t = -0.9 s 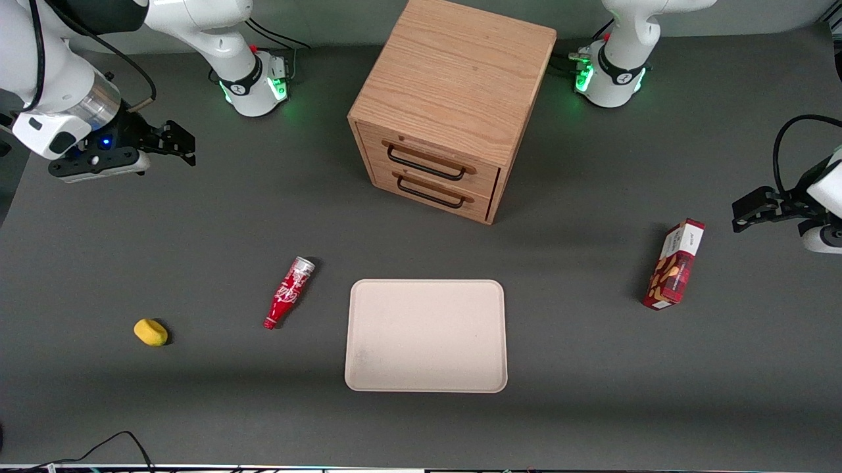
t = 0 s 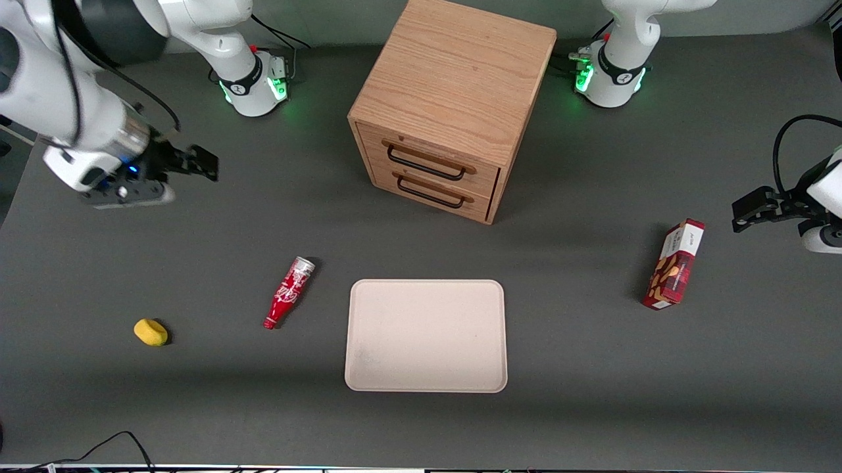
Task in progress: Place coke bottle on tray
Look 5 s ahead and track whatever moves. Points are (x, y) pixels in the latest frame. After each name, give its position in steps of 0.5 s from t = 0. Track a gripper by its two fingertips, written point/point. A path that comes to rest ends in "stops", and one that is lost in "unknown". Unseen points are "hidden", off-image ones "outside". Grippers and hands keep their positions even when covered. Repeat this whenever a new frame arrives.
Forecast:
red coke bottle: (289, 290) (289, 290) (289, 290) (289, 290) (289, 290) (289, 290) (287, 292) (259, 287) (211, 250) (224, 252) (291, 293)
gripper: (167, 180)/(213, 176) (249, 237)/(288, 247) (276, 265)/(309, 277) (280, 271)/(311, 284) (280, 273)/(311, 286) (287, 277)/(305, 285) (286, 278)/(303, 286) (259, 271)/(278, 280) (215, 230)/(237, 240) (206, 221)/(230, 230) (289, 267)/(312, 275)

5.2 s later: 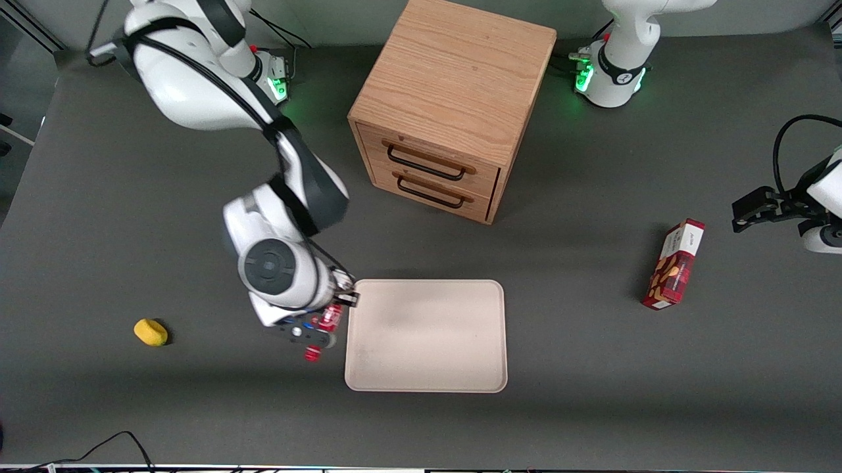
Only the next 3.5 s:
red coke bottle: (328, 317) (354, 337) (360, 339) stops
gripper: (324, 295)/(346, 300) (356, 323)/(375, 325) (354, 325)/(374, 325) (351, 324)/(380, 324) (334, 314)/(371, 315) (296, 272)/(337, 274) (205, 199)/(251, 199) (143, 151)/(191, 146)

